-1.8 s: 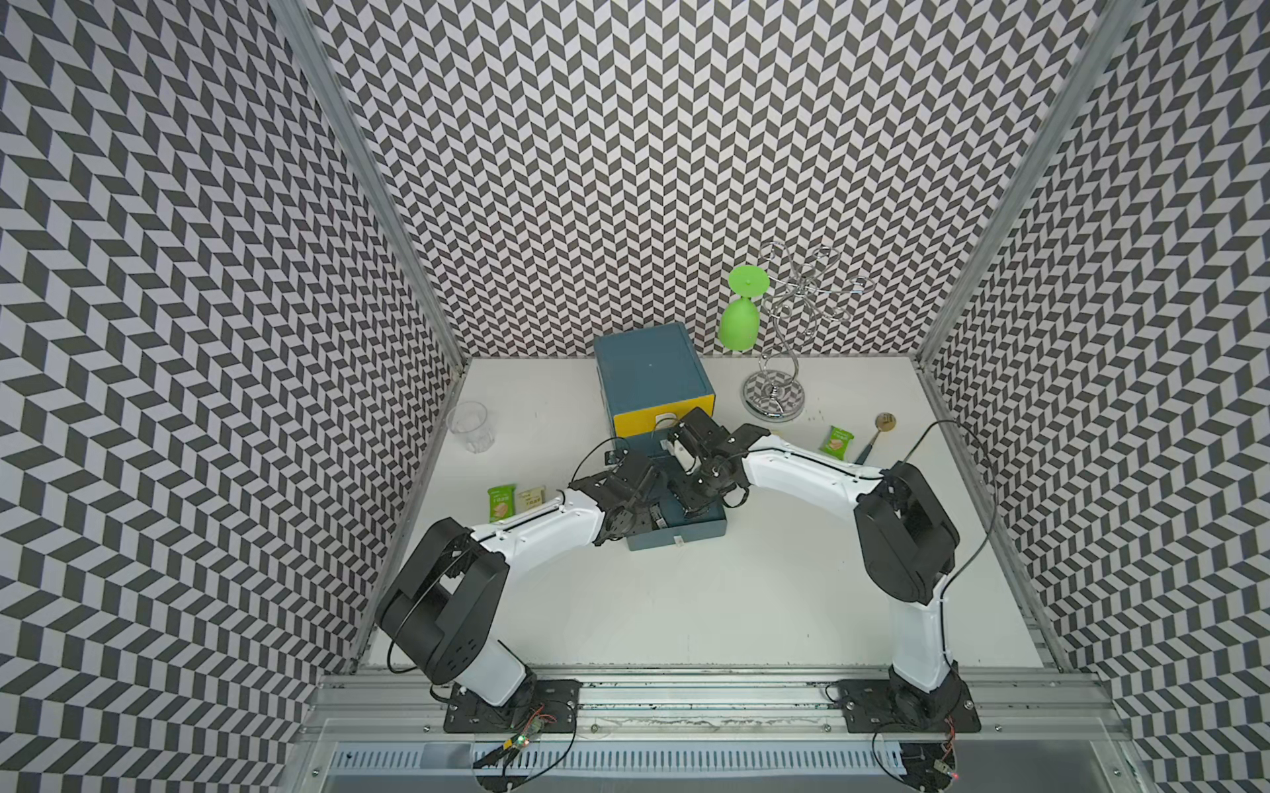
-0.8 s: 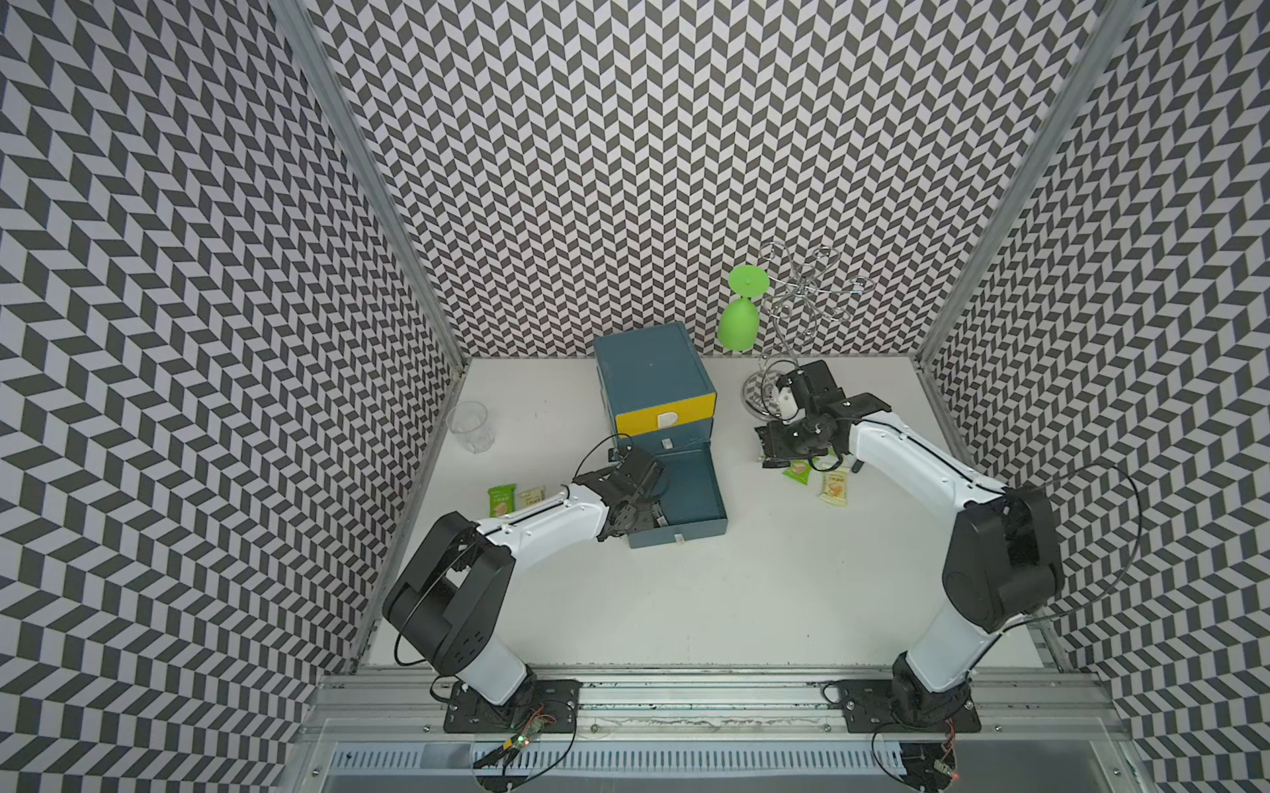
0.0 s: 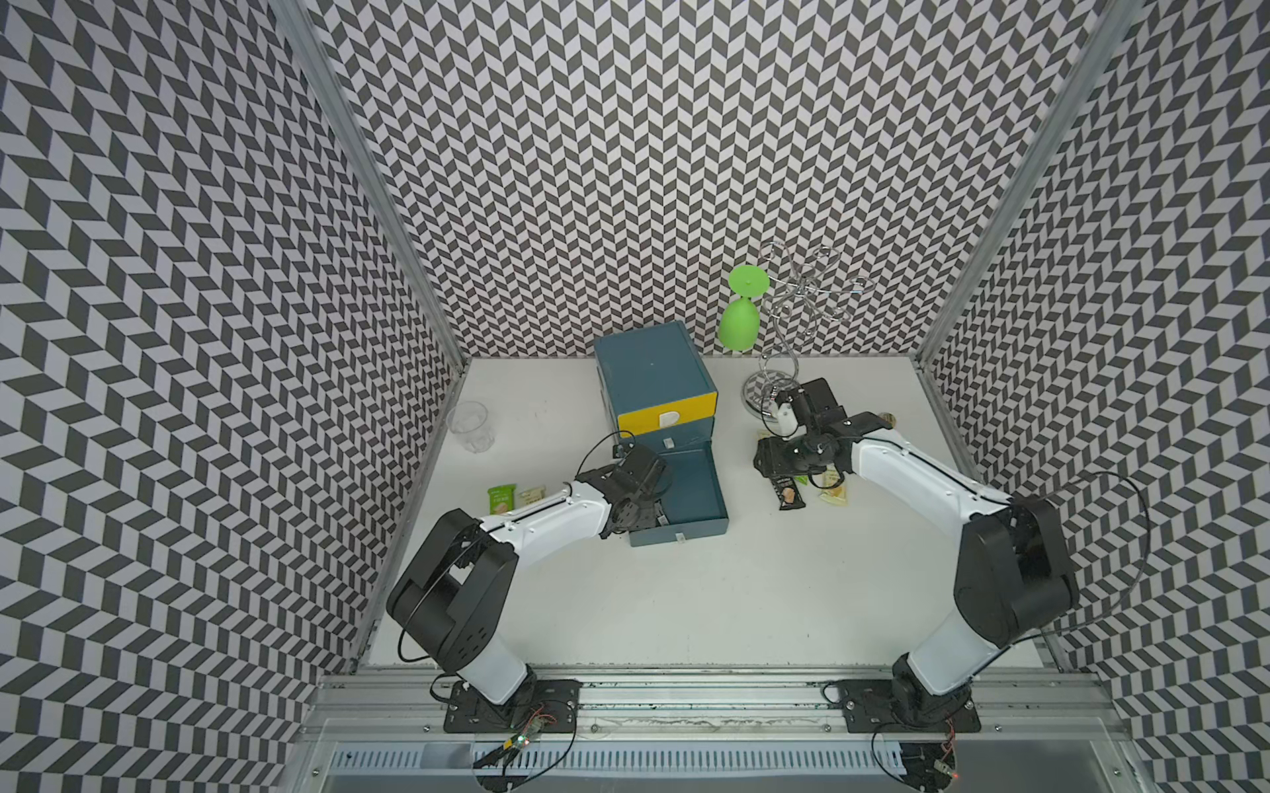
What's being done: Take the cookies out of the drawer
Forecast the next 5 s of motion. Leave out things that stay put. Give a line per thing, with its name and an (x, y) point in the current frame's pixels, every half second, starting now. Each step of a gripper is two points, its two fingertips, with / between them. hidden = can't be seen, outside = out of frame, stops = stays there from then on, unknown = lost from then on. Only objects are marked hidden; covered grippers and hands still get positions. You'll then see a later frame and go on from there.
robot's left gripper: (625, 512)/(636, 511) (624, 499)/(643, 497) (647, 485)/(672, 484) (649, 518)/(673, 516) (637, 505)/(672, 502) (618, 515)/(656, 511) (620, 514)/(657, 510) (634, 512)/(668, 508) (638, 511)/(657, 509) (636, 490)/(655, 488) (601, 472)/(622, 467)
robot's right gripper: (754, 465)/(784, 464) (719, 506)/(743, 500) (716, 502)/(723, 501) (711, 493)/(713, 492) (702, 493)/(704, 492) stops

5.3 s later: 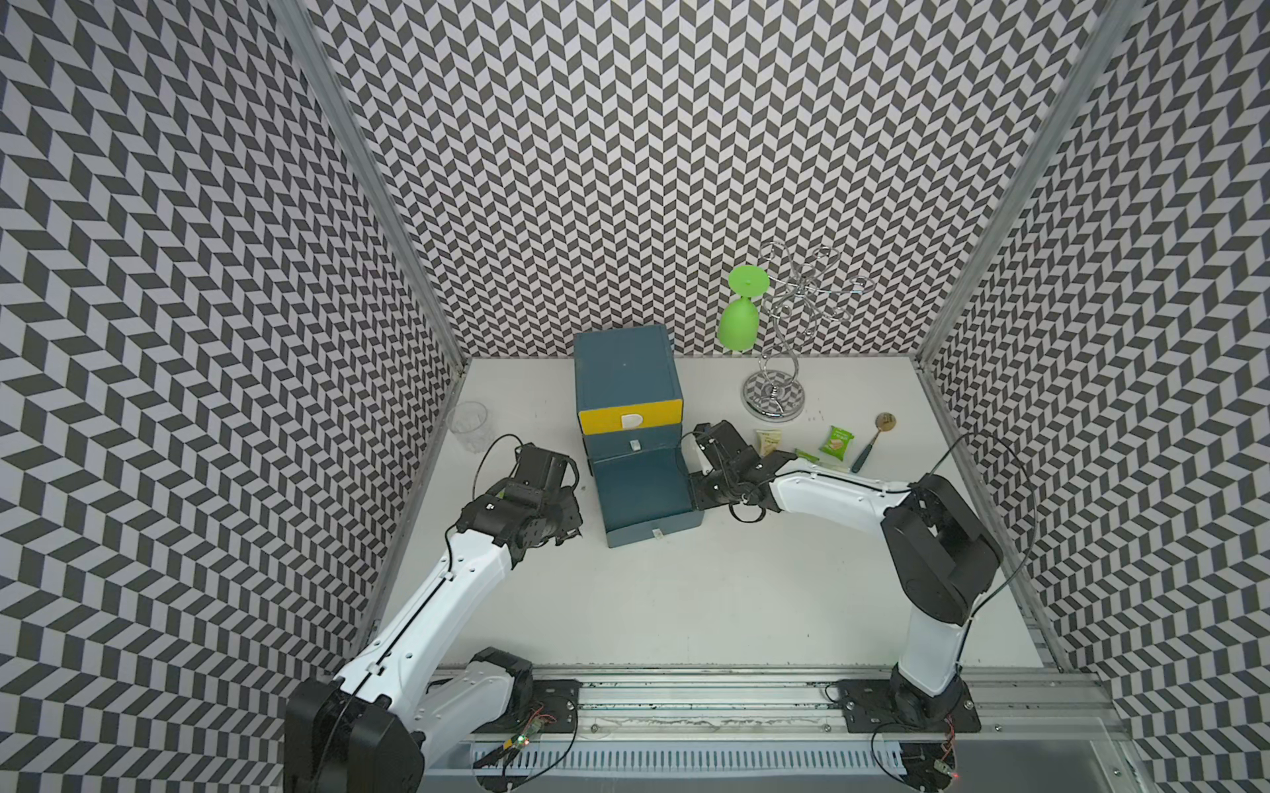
teal drawer: (647, 496) (641, 492) (640, 492) (639, 492) (639, 492) (639, 492) (639, 492) (637, 487) (630, 465) (625, 438) (626, 435)
robot's left gripper: (551, 514)/(572, 507) (560, 527)/(581, 520) (552, 508)/(581, 496) (550, 378)/(586, 367) (605, 355)/(615, 355) (621, 374)/(626, 374) stops
robot's right gripper: (691, 493)/(693, 492) (686, 491)/(688, 491) (684, 491)/(686, 491) (678, 470)/(697, 470) (694, 563)/(695, 563) (661, 566)/(662, 565) (629, 532)/(630, 532) (640, 537)/(641, 536) (636, 495)/(638, 495) (636, 463)/(637, 463) (635, 456)/(637, 457)

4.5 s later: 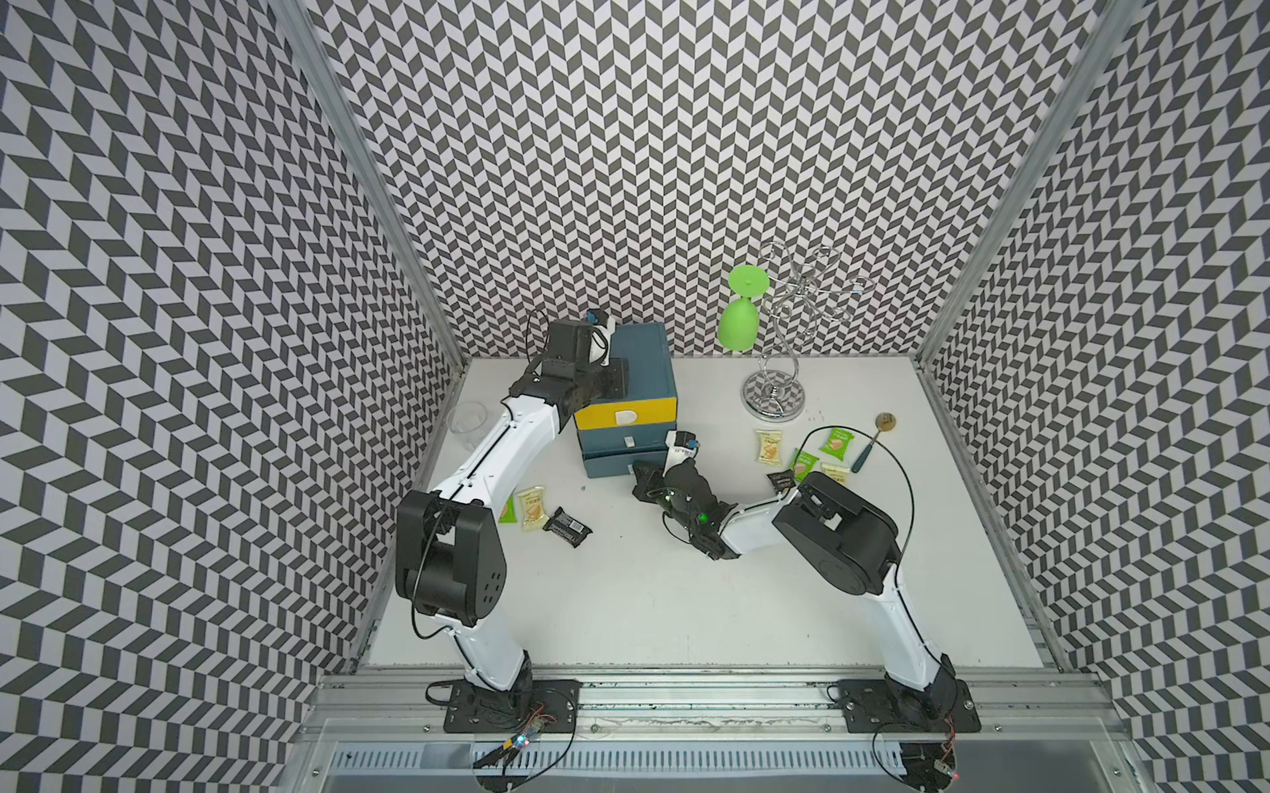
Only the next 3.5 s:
robot's left gripper: (627, 374)/(627, 374) (631, 374)/(631, 374) (622, 373)/(645, 374) (594, 345)/(640, 347) (516, 421)/(569, 409) (494, 470)/(545, 458) stops
robot's right gripper: (636, 463)/(637, 463) (635, 456)/(637, 457) (641, 464)/(647, 466) (668, 475)/(698, 470) (827, 416)/(881, 429) (853, 446)/(907, 458) stops

